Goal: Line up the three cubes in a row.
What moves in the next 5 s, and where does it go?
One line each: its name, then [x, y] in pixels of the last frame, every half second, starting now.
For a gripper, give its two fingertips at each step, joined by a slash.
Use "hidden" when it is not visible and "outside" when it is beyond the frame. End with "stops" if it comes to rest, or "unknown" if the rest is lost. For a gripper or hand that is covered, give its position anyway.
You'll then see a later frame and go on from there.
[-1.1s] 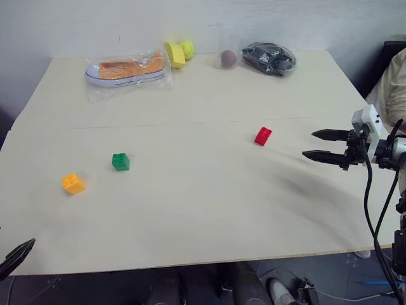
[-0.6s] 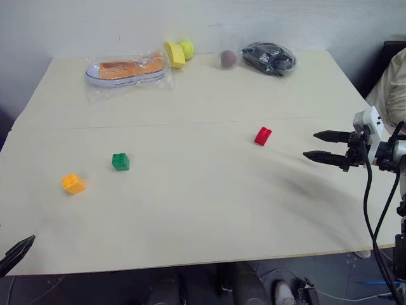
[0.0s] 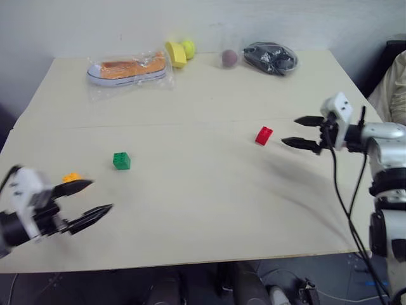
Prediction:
red toy cube: [264, 135] [261, 134] [256, 156] [250, 184] [244, 211] stops
green toy cube: [122, 161] [119, 162] hidden hidden hidden hidden [126, 159] [125, 160] [137, 171] [167, 199] [191, 209]
orange-yellow toy cube: [74, 183] [72, 186] hidden hidden hidden hidden [80, 180] [77, 181] [79, 179] [80, 179] [83, 177]
left gripper: [94, 182]/[114, 205] [167, 148]/[174, 186] [172, 157]/[178, 194] [178, 166]/[180, 204] [183, 175]/[182, 213] [136, 157]/[141, 188] [103, 141]/[112, 165] [128, 147]/[133, 166] [140, 164]/[141, 178] [172, 191]/[170, 207] [194, 200]/[195, 216]
right gripper: [294, 121]/[281, 140] [266, 126]/[252, 142] [257, 148]/[249, 166] [248, 174]/[247, 195] [239, 200]/[244, 224] [243, 180]/[247, 213] [250, 166]/[251, 200] [251, 160]/[250, 194] [253, 162]/[252, 195] [255, 174]/[257, 209] [255, 182]/[259, 217]

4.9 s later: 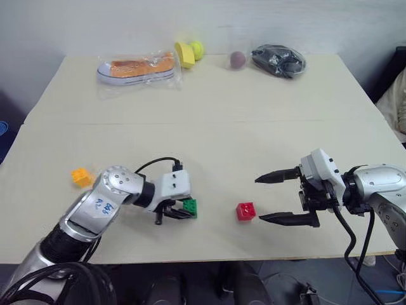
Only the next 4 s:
green toy cube: [190, 208] [197, 210] [193, 211] [198, 210] [198, 210] [197, 211] stops
orange-yellow toy cube: [82, 177] [85, 175] hidden [87, 175] [86, 175] [87, 174] [124, 168] [136, 211] [147, 210]
left gripper: [193, 200]/[193, 215] [199, 202]/[199, 219] [118, 184]/[134, 203] [77, 184]/[106, 188] [74, 171]/[100, 172] [77, 170]/[96, 171] [122, 161]/[134, 172] [142, 203]/[141, 221] [154, 202]/[148, 220]
right gripper: [254, 181]/[258, 217] [256, 185]/[261, 220] [253, 175]/[258, 210] [244, 168]/[249, 202] [239, 164]/[243, 198] [238, 166]/[242, 200] [249, 174]/[255, 209] [275, 184]/[277, 218] [279, 186]/[280, 220]

